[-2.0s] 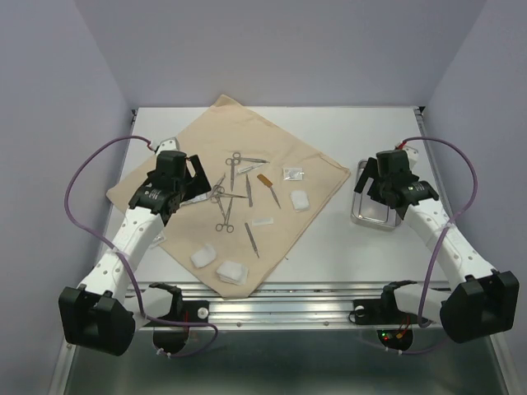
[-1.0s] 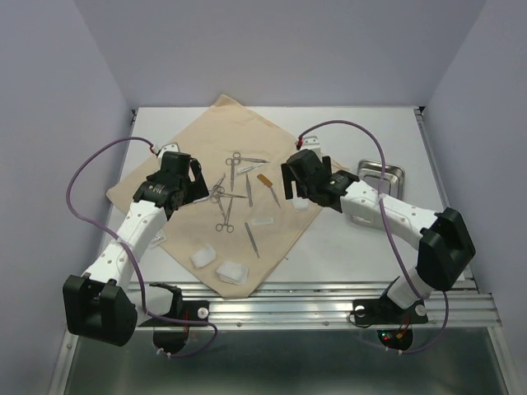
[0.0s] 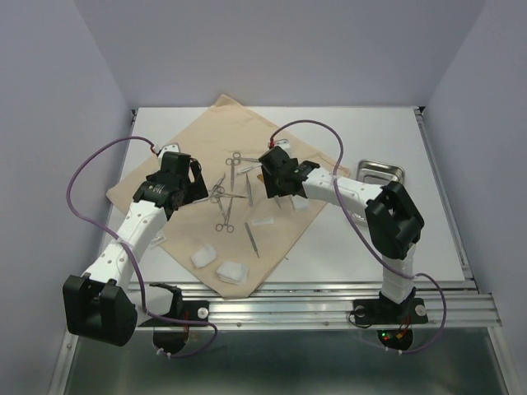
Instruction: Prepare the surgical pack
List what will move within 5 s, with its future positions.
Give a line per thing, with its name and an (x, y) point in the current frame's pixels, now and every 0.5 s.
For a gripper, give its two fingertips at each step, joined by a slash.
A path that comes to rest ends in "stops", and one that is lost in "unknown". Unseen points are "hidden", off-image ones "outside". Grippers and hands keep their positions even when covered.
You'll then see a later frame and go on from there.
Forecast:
stainless steel tray: (378, 194) (378, 194) (378, 194) (379, 195) (372, 193) (359, 189) (346, 185) stops
right gripper: (269, 197)/(287, 194) (306, 194)/(324, 194) (342, 190)/(360, 194) (351, 190)/(365, 194) (341, 188)/(353, 190) (322, 182)/(337, 183) (303, 176)/(321, 177) (271, 189)/(287, 186) (271, 202)/(283, 199) (280, 197)/(286, 195) (311, 186)/(316, 185)

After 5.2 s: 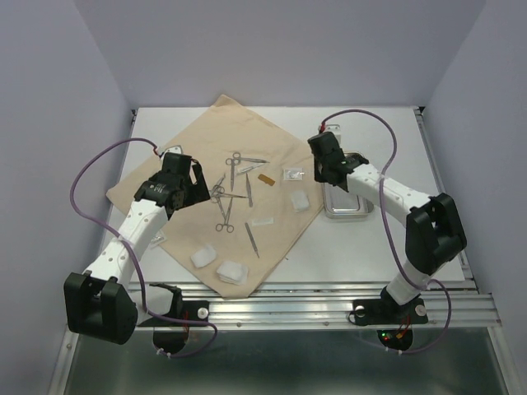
long metal scalpel handle: (252, 239) (252, 239) (252, 239) (252, 239) (252, 239) (252, 239) (252, 239) (252, 237) (274, 224) (302, 208) (331, 191)
right gripper: (323, 181)/(328, 181) (328, 191)/(333, 191) (328, 198)/(337, 198) (325, 193)/(338, 193) (295, 199)/(309, 198) (265, 223)/(279, 220) (248, 251)/(260, 247) (251, 247)/(258, 245) (274, 232)/(279, 231) (301, 215)/(307, 215) (329, 198)/(334, 198)

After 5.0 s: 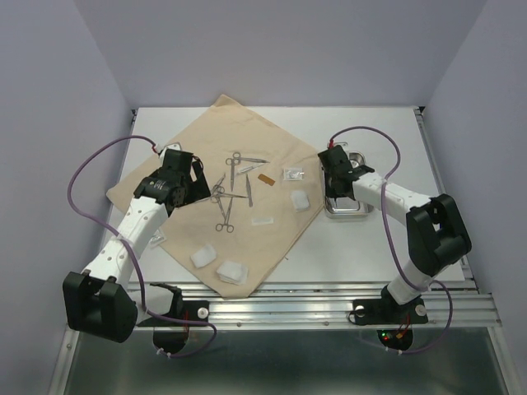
metal tweezers: (249, 190) (249, 190) (249, 190) (249, 190) (250, 189) (263, 184) (314, 177) (338, 188) (343, 193) (352, 188) (355, 186)
right gripper: (331, 197)/(336, 197) (306, 196)/(313, 195) (277, 195)/(286, 193) (248, 194)/(260, 190) (247, 194)/(255, 192) (262, 189)/(267, 188) (311, 183)/(316, 183) (335, 193)/(340, 193) (329, 197)/(341, 197) (294, 196)/(308, 194) (243, 206)/(256, 203)

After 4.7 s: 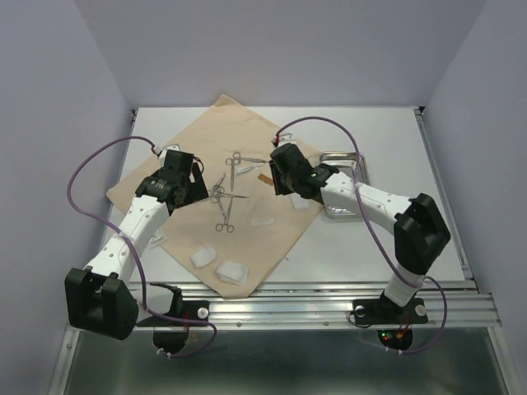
ring-handled steel forceps: (226, 216) (226, 216) (226, 216) (231, 216) (246, 208) (269, 198) (288, 192) (287, 204) (287, 209) stops
left gripper: (207, 196)/(183, 203) (207, 183)/(184, 193) (200, 180)/(178, 191) (182, 176)/(161, 190) stops
right gripper: (277, 195)/(291, 193) (227, 212)/(239, 209) (222, 214)/(235, 211) (228, 214)/(233, 213) (244, 207)/(248, 206) (267, 196)/(271, 196) (285, 190)/(290, 190) (282, 192)/(292, 192) (315, 190)/(329, 193) (341, 196)/(354, 201) (343, 198)/(355, 204)

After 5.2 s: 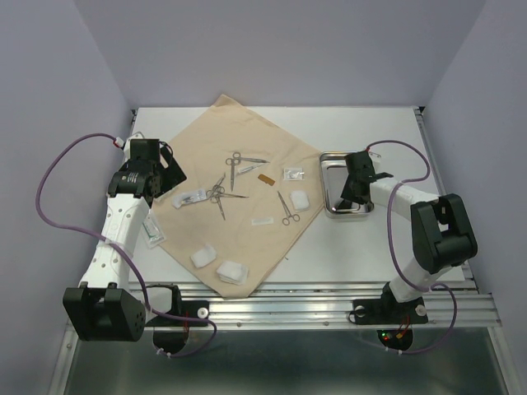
metal tweezers: hidden hidden (355, 186) (355, 186) (348, 184) (341, 183) (336, 187) (333, 191) hidden hidden hidden
right gripper: (343, 197)/(355, 202) (342, 196)/(355, 201) (341, 190)/(353, 194) (340, 192)/(351, 196) (339, 189)/(347, 192) (338, 186)/(343, 188) (333, 193)/(341, 194) (324, 199)/(335, 200) (303, 203)/(314, 202) (281, 207)/(293, 204) (280, 209)/(289, 207)

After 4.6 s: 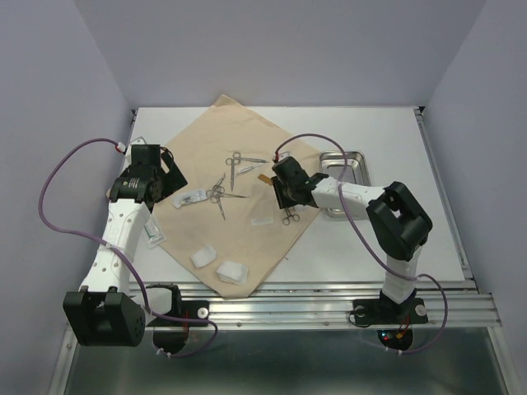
ring-handled steel forceps: (287, 209) (285, 209) (297, 196) (317, 176) (350, 182) (356, 192) stops
left gripper: (187, 184)/(166, 197) (187, 184)/(166, 197) (187, 184)/(166, 197) (187, 184)/(166, 197) (187, 184)/(166, 197) (187, 184)/(166, 197) (187, 184)/(166, 197) (195, 185)/(172, 197) (213, 190)/(190, 197) (234, 196)/(210, 197) (236, 196)/(215, 196)
right gripper: (280, 208)/(291, 206) (281, 209)/(288, 208) (294, 197)/(300, 196) (315, 178)/(320, 178) (347, 183)/(352, 183) (353, 192)/(359, 192) (350, 193)/(361, 194) (330, 188)/(345, 189) (321, 189)/(336, 190) (320, 194)/(336, 194) (322, 196)/(338, 196)

